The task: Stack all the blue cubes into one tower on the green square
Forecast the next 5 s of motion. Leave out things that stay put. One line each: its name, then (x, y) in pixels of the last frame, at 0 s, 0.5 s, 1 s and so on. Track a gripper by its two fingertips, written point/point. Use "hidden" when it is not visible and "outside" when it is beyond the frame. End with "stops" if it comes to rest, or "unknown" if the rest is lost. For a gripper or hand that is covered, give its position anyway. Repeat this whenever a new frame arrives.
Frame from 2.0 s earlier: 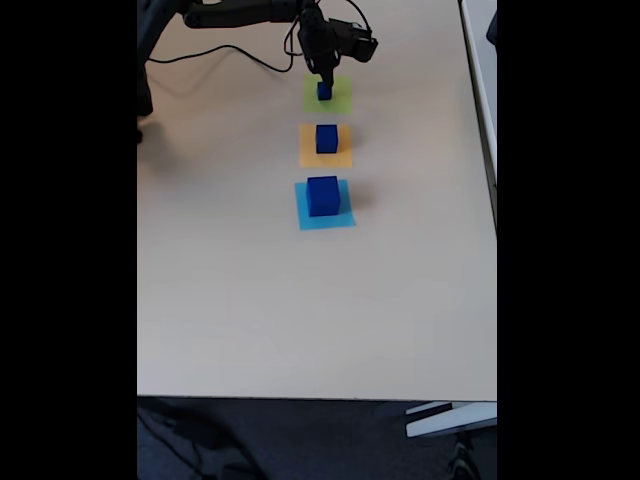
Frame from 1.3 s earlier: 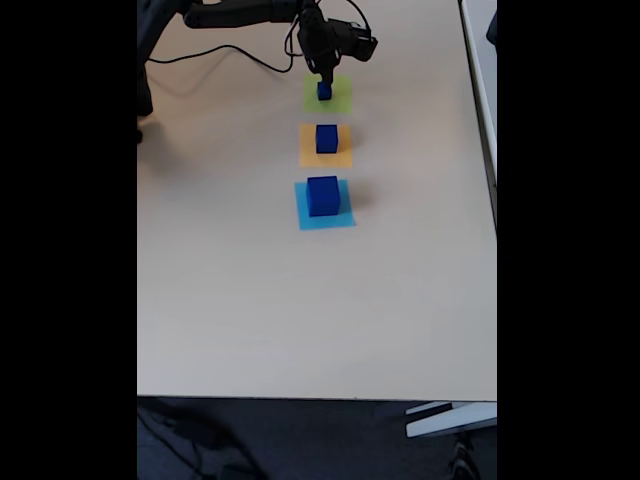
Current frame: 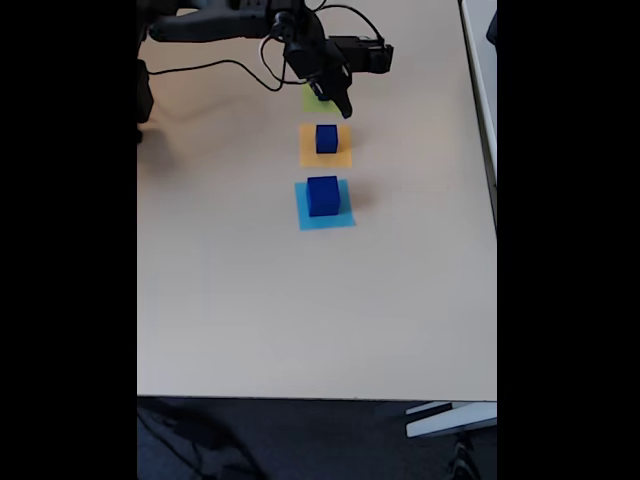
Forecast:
tiny blue cube: (346, 112) (336, 153) (329, 173) (323, 181) (325, 184) stops
gripper: (348, 111)/(349, 113) (341, 152)/(341, 154) (331, 173)/(332, 175) (327, 180)/(327, 183) (328, 183)/(328, 185) (328, 183)/(328, 186) (328, 183)/(329, 192) (339, 167)/(343, 178) (363, 131)/(367, 140) (358, 61)/(362, 73) (333, 73)/(335, 91)

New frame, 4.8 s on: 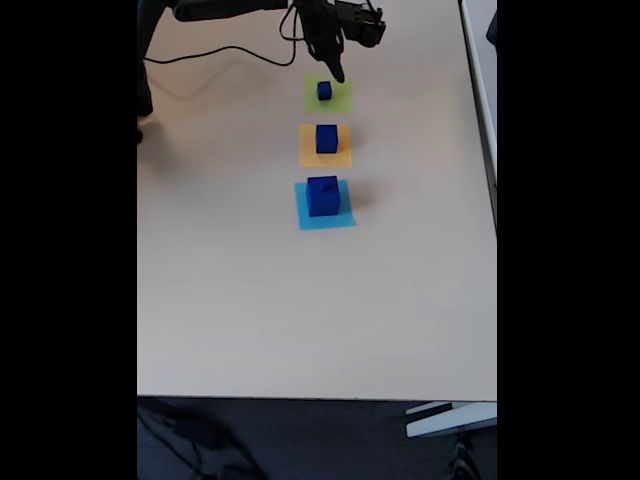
small blue cube: (324, 91) (324, 91) (324, 91) (325, 92) (325, 92) (325, 91) (325, 91) (329, 95) (341, 96) (335, 111) (333, 121)
gripper: (342, 64)/(344, 81) (333, 72)/(335, 91) (332, 82)/(334, 99) (333, 86)/(335, 101) (333, 83)/(335, 96) (326, 86)/(327, 99) (328, 85)/(329, 93) (331, 90)/(333, 96) (343, 88)/(347, 95) (334, 109)/(335, 116) (336, 115)/(338, 123)

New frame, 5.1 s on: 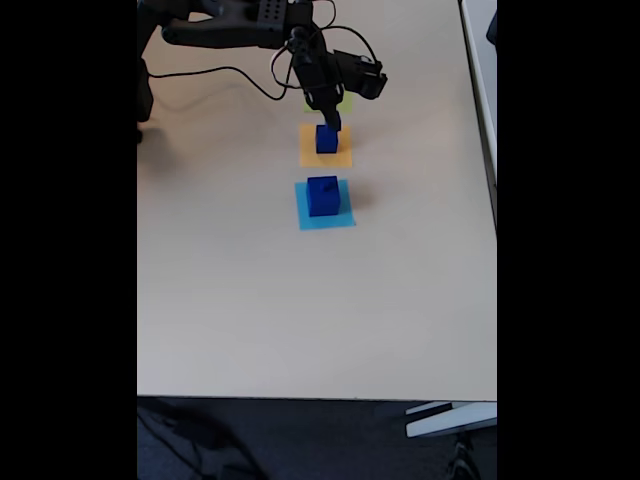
gripper: (334, 116)/(335, 124) (332, 118)/(333, 125) (331, 120)/(332, 127) (332, 121)/(333, 128) (330, 122)/(331, 129) (329, 122)/(330, 132) (328, 123)/(330, 133) (328, 124)/(331, 139) (334, 121)/(338, 140) (391, 79)/(403, 93) (365, 138)/(372, 154)

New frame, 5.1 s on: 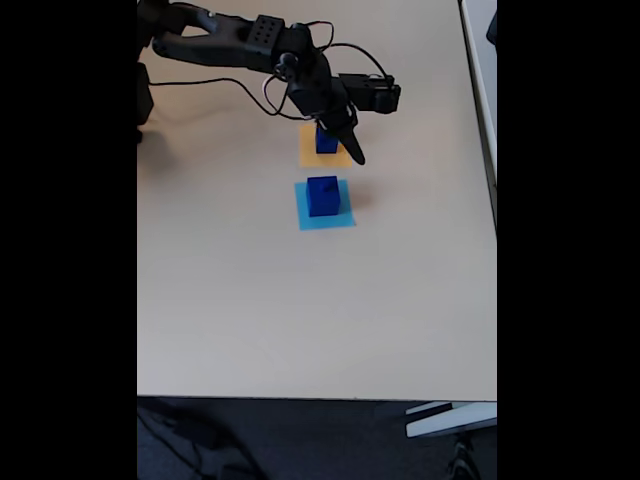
tiny blue cube: (327, 185) (327, 185) (327, 185) (327, 185) (326, 185) (326, 185) (325, 185) (325, 183) (326, 180) (333, 162) (336, 120)
gripper: (358, 144)/(364, 161) (337, 163)/(341, 179) (329, 172)/(332, 189) (327, 174)/(330, 189) (324, 177)/(327, 192) (324, 178)/(327, 192) (324, 179)/(326, 189) (325, 179)/(327, 186) (326, 178)/(326, 181) (336, 157)/(337, 159) (342, 114)/(342, 116)

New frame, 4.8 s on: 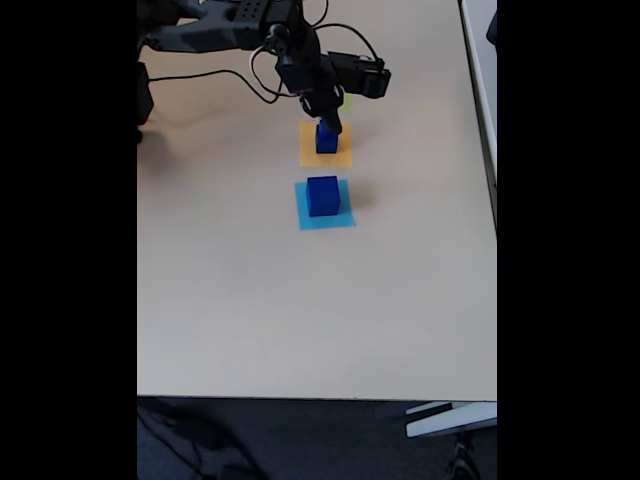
tiny blue cube: (337, 128) (335, 109) (336, 116) (332, 119) (328, 121) stops
gripper: (340, 127)/(340, 129) (338, 108)/(338, 110) (337, 114)/(338, 117) (333, 115)/(334, 118) (331, 118)/(331, 120) (331, 118)/(331, 121) (331, 119)/(332, 124) (335, 115)/(340, 128) (399, 50)/(411, 58) (366, 114)/(376, 133) (360, 118)/(369, 144)

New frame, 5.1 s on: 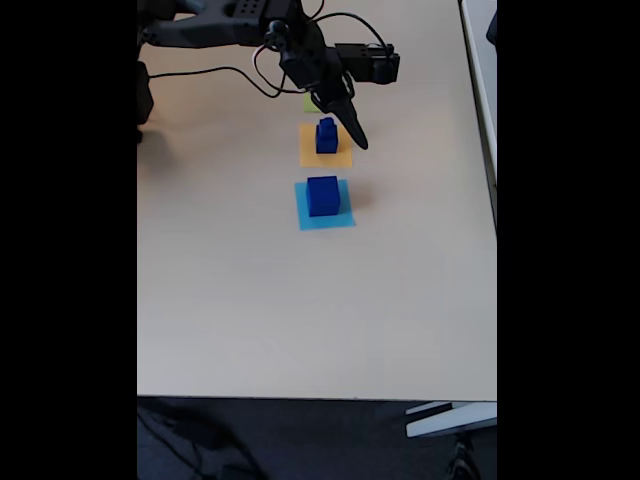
gripper: (356, 120)/(365, 153) (327, 142)/(332, 185) (326, 152)/(332, 195) (325, 163)/(336, 202) (322, 177)/(332, 217) (322, 184)/(331, 219) (323, 184)/(329, 211) (324, 184)/(329, 203) (325, 182)/(330, 201) (320, 175)/(326, 194) (315, 175)/(320, 194)

